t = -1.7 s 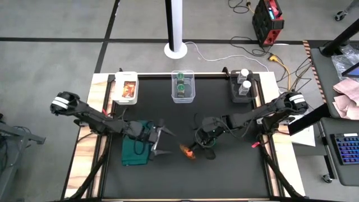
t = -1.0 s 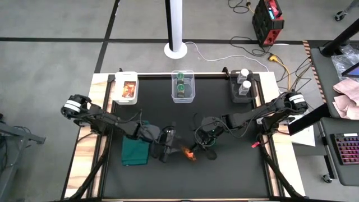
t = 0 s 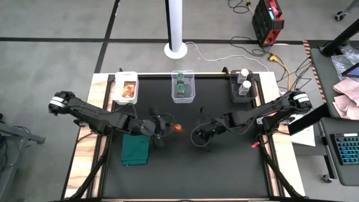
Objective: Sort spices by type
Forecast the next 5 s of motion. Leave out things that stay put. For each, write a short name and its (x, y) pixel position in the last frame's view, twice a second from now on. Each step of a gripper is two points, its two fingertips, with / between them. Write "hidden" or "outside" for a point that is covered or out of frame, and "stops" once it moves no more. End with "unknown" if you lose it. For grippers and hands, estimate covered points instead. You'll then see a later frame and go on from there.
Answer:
orange and brown spice packet: (176, 128) hidden (128, 90) stops
left gripper: (174, 126)/(173, 129) (149, 101)/(147, 103) (133, 90)/(131, 91) (129, 89)/(127, 90) (129, 89)/(126, 90) (133, 87)/(124, 90) (134, 87)/(124, 91) (137, 94)/(131, 98) (142, 101)/(140, 107) (144, 108)/(144, 113) (142, 113)/(142, 116)
right gripper: (192, 134)/(202, 143) (193, 131)/(202, 141) (194, 130)/(203, 140) (194, 129)/(203, 139) (194, 129)/(203, 139) (194, 129)/(203, 139) (194, 129)/(202, 139) (196, 125)/(203, 133) (199, 121)/(204, 126) (206, 118)/(208, 121) (220, 118)/(221, 119)

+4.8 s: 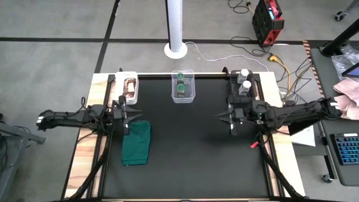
left gripper: (142, 111)/(142, 114) (142, 116)/(142, 118) (143, 116)/(143, 118) stops
right gripper: (213, 116)/(214, 118) (230, 120)/(231, 122) (238, 122)/(239, 123) (235, 123)/(235, 124) stops

